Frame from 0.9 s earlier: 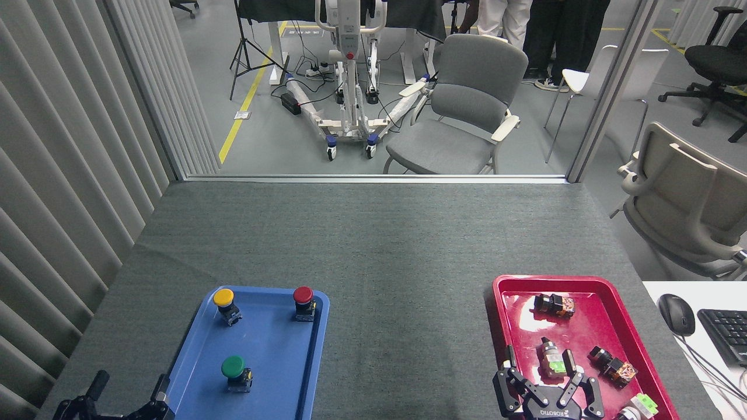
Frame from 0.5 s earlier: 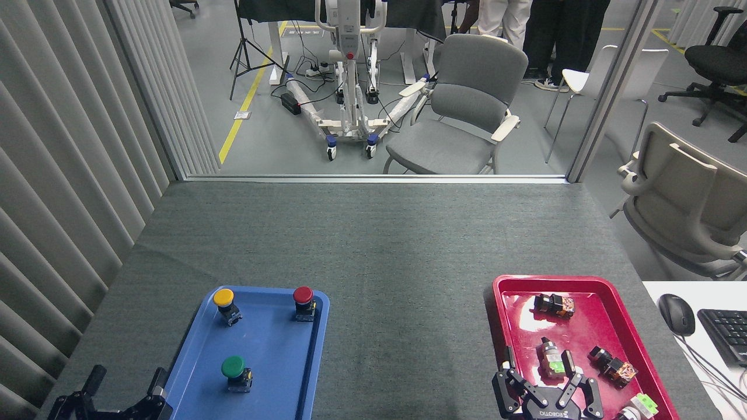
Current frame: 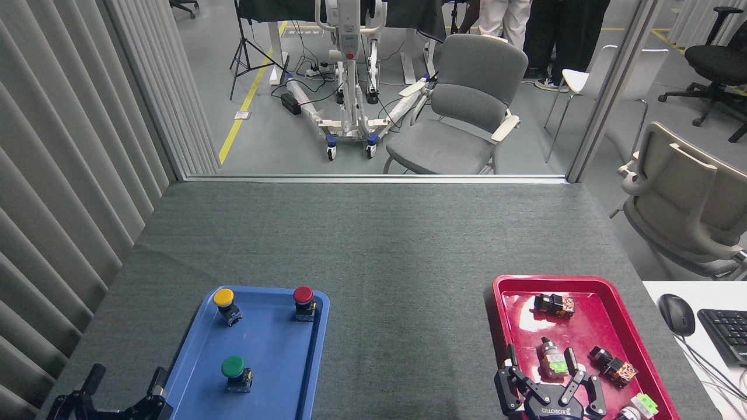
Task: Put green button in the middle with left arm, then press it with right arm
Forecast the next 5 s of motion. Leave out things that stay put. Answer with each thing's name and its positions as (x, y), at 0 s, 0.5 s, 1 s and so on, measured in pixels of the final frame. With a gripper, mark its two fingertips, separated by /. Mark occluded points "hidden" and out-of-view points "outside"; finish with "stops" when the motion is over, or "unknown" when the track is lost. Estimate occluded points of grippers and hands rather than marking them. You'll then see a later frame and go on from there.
green push button: (236, 375) (236, 375) (236, 375) (236, 375) (236, 375) (236, 375) (234, 375) (316, 353) (418, 360) (424, 367) (423, 366)
robot's left gripper: (102, 361)/(159, 364) (104, 361)/(161, 365) (110, 366)/(165, 371) (190, 385)/(239, 394) (214, 378)/(259, 385) (226, 366)/(262, 372) (239, 363)/(242, 364) (324, 338)/(324, 338) (439, 349)/(439, 350) (411, 342)/(449, 374) (399, 341)/(439, 372)
robot's right gripper: (565, 347)/(511, 344) (563, 344)/(509, 342) (563, 342)/(509, 339) (565, 339)/(512, 336) (565, 334)/(511, 331) (565, 329)/(511, 327) (566, 332)/(513, 330) (576, 332)/(522, 332) (570, 335)/(516, 332) (567, 338)/(514, 336) (502, 332)/(471, 335)

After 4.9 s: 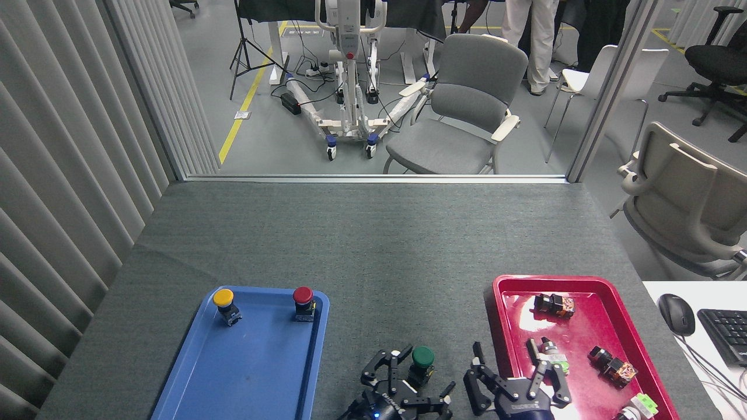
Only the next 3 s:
robot's left gripper: (411, 344)/(450, 377) (228, 343)/(276, 359) (197, 344)/(245, 357) (196, 344)/(244, 356) (193, 344)/(242, 355) (169, 341)/(219, 348) (139, 348)/(190, 347)
robot's right gripper: (518, 335)/(479, 338) (410, 333)/(410, 333) (408, 346)/(408, 346) (430, 354)/(417, 357) (472, 321)/(420, 324) (560, 366)/(505, 361) (569, 373)/(514, 371)

